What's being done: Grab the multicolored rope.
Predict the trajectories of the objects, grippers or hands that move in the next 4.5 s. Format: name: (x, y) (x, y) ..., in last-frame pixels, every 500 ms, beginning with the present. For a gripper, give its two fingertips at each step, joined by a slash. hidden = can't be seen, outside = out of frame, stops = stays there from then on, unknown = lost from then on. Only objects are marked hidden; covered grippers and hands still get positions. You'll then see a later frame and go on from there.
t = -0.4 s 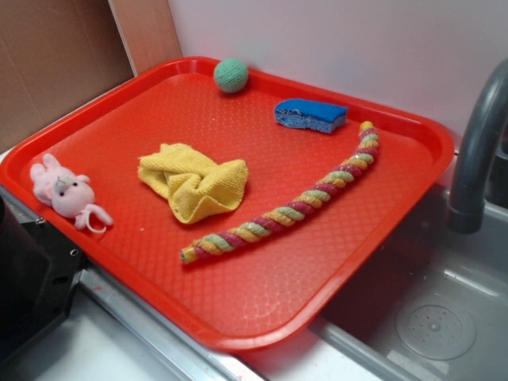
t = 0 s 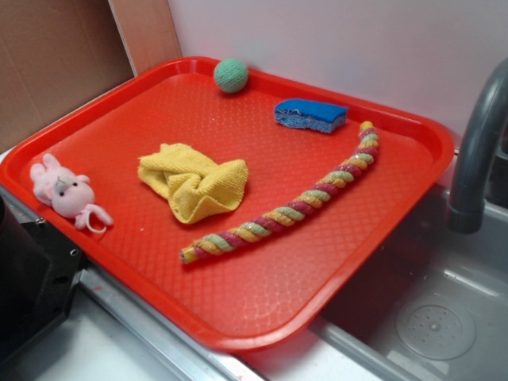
multicolored rope: (303, 205) (303, 205) (303, 205) (303, 205) (303, 205) (303, 205) (308, 205) (253, 169) (173, 101) (106, 39)
robot's right gripper: outside (195, 50)/(226, 80) (308, 104)/(339, 149) (284, 174)/(321, 219) (277, 165)/(317, 203) (300, 195)/(342, 233) (316, 202)/(346, 227) (295, 196)/(312, 213) (196, 87)/(219, 101) (122, 21)/(147, 30)

